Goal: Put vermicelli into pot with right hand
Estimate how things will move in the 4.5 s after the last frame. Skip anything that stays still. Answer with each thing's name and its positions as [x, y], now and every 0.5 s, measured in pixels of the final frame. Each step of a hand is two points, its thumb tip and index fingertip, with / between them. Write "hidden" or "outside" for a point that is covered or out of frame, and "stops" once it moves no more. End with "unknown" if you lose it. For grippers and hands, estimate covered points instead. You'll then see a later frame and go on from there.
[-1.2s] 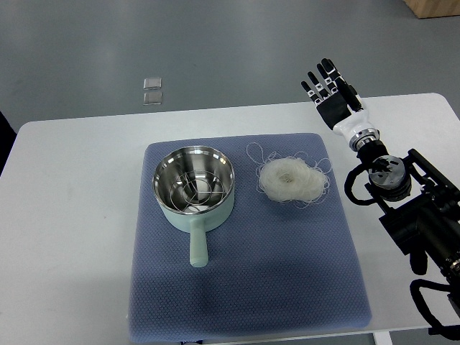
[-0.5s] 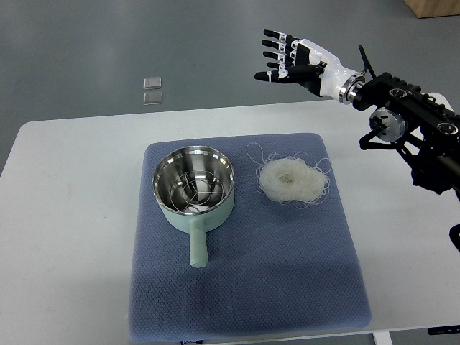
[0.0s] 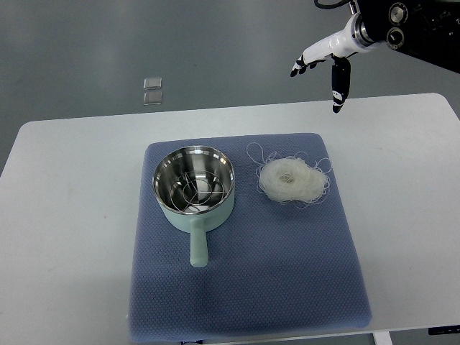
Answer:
white vermicelli bundle: [293, 180] [293, 180] [293, 181] [287, 169] [254, 124] [214, 104] [205, 141] [198, 172] [197, 181] [197, 181]
right five-fingered robot hand: [336, 111]/[292, 75] [311, 170]/[275, 132] [298, 194]/[267, 155] [289, 184]/[271, 148] [254, 138]/[240, 95] [215, 120]/[196, 73] [207, 154]/[188, 114] [195, 178]/[174, 142] [187, 137]/[167, 97] [243, 32]/[263, 1]

